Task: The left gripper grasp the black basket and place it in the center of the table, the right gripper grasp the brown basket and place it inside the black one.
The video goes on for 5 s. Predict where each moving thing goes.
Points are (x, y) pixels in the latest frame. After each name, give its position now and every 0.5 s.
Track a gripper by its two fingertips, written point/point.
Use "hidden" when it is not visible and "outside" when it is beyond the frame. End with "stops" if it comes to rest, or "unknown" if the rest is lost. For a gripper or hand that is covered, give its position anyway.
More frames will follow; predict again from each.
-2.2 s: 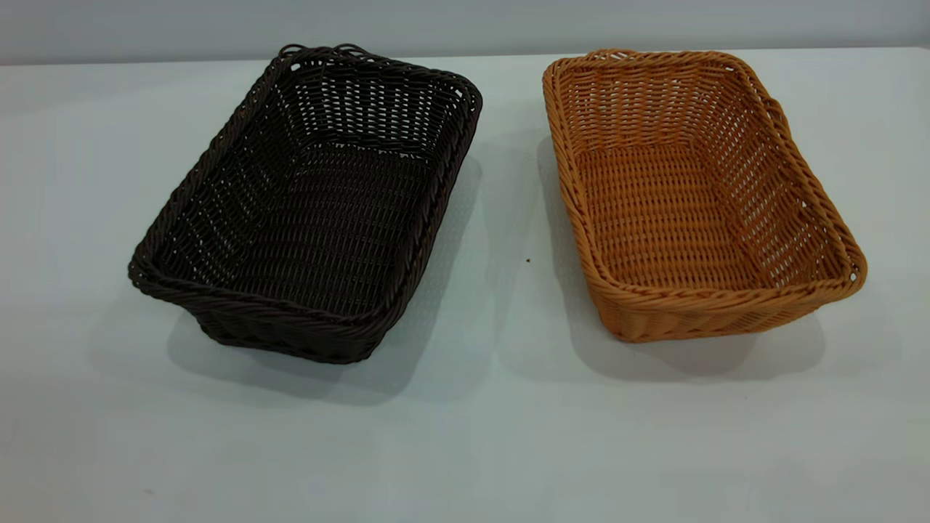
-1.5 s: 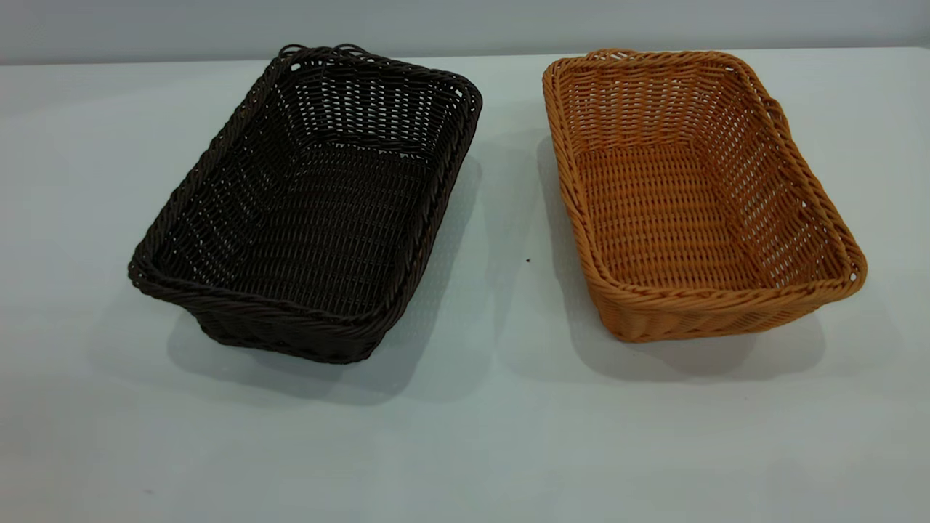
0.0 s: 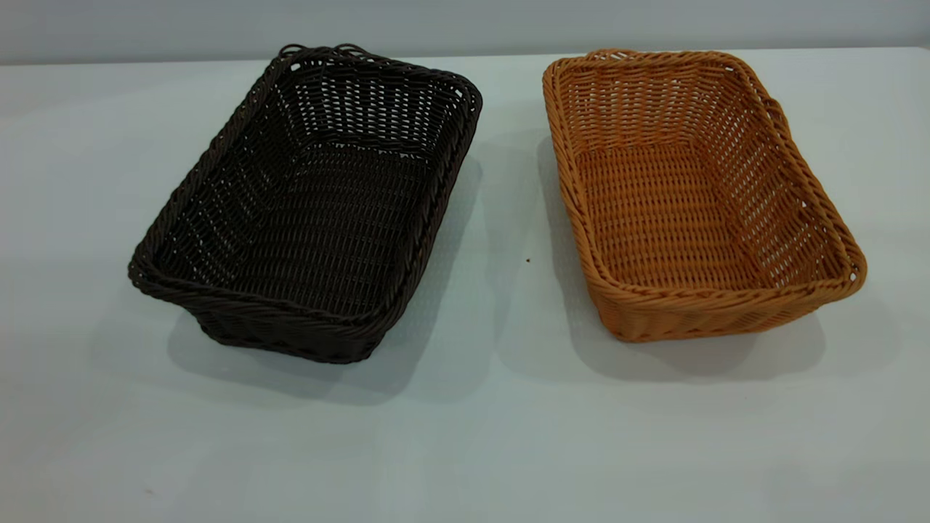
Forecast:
brown wicker basket: (693, 196) (693, 196) (693, 196) (693, 196) (693, 196) (693, 196) (693, 196) (693, 196) (693, 197) (689, 191) (667, 116)
robot's left gripper: outside outside outside outside outside (11, 89)/(87, 79) (182, 136)/(241, 135) (206, 193)/(260, 194) (216, 191)/(259, 193) (247, 204)/(257, 204) (225, 192)/(232, 195)
robot's right gripper: outside outside (698, 113)/(737, 214) (599, 256)/(632, 336) (661, 273)/(692, 341) (691, 275)/(721, 342) (691, 275)/(720, 342) (693, 313)/(721, 370) (701, 314)/(728, 366) (713, 332)/(718, 343) (752, 179)/(758, 186)

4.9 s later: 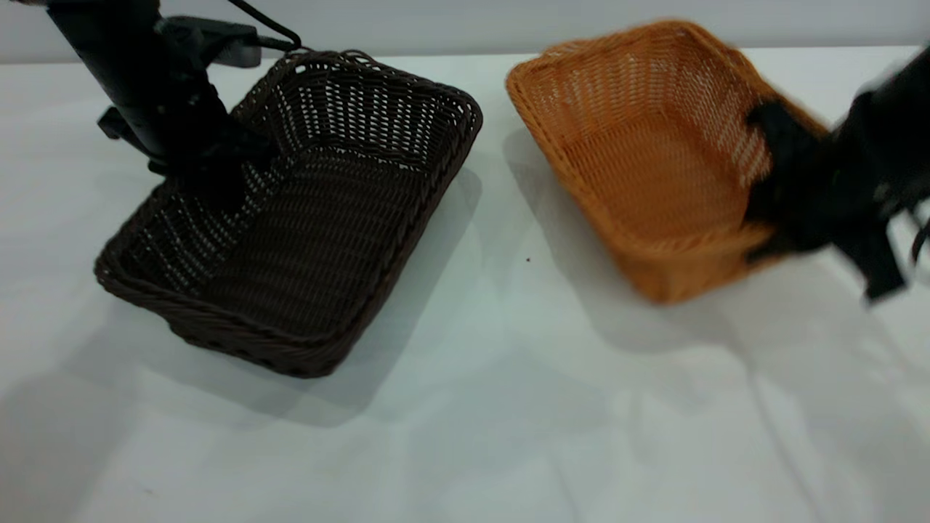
black wicker basket: (292, 214) (332, 219) (399, 236) (414, 238) (423, 235) (423, 235) (423, 235) (426, 237) (439, 240) (452, 241) (452, 241)
brown wicker basket: (674, 160) (650, 13) (644, 9) (650, 7) (671, 1) hidden (505, 76) (413, 166) (439, 199) (452, 202) (452, 203)
robot's left gripper: (226, 203)/(233, 205) (308, 166)/(312, 172) (426, 170)/(425, 178) (440, 166)/(439, 176) (450, 141)/(449, 186) outside outside outside outside outside outside
robot's right gripper: (741, 250)/(745, 256) (758, 40)/(764, 47) (788, 7)/(795, 13) (790, 5)/(796, 10) outside outside (635, 83)/(642, 88) (595, 190)/(602, 193) (594, 197)/(629, 209) (622, 129)/(682, 148) outside

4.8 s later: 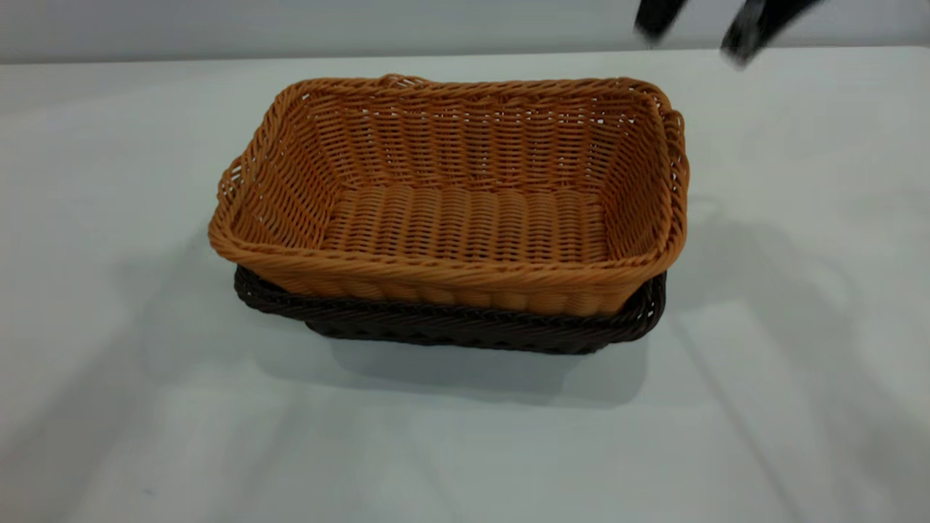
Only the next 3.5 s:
robot's right gripper: (658, 24)/(720, 45) outside outside outside outside outside outside outside

